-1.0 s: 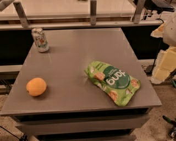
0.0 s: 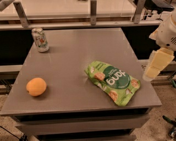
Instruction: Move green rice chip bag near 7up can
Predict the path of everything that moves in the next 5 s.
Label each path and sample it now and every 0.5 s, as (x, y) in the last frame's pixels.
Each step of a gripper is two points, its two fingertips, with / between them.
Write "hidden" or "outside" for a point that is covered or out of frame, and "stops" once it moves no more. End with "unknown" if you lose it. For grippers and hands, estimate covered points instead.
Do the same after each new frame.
green rice chip bag: (113, 83) (113, 83) (113, 83) (113, 83) (113, 84) (113, 84) (113, 83) (113, 79) (112, 69) (104, 53) (96, 43)
robot gripper: (147, 79)/(146, 73) (134, 81)/(135, 73) (120, 85)/(123, 75) (115, 89)/(120, 78) (109, 93)/(116, 81) (106, 96)/(113, 84) (107, 94)/(112, 86) (107, 90)/(112, 82) (107, 79)/(112, 72) (100, 62)/(104, 57) (92, 53)/(97, 48)

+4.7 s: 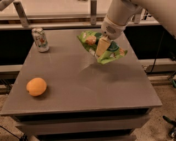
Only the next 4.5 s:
green rice chip bag: (102, 47) (94, 41) (86, 35) (82, 37) (77, 39) (75, 39) (72, 40) (69, 42) (67, 42) (67, 46)
robot gripper: (97, 57)/(102, 51) (90, 51)/(94, 46) (82, 45)/(86, 40) (78, 46)/(83, 41) (74, 48)/(78, 43) (72, 49)/(76, 43) (69, 50)/(73, 44) (67, 51)/(71, 45) (64, 52)/(68, 46) (64, 53)/(69, 45)

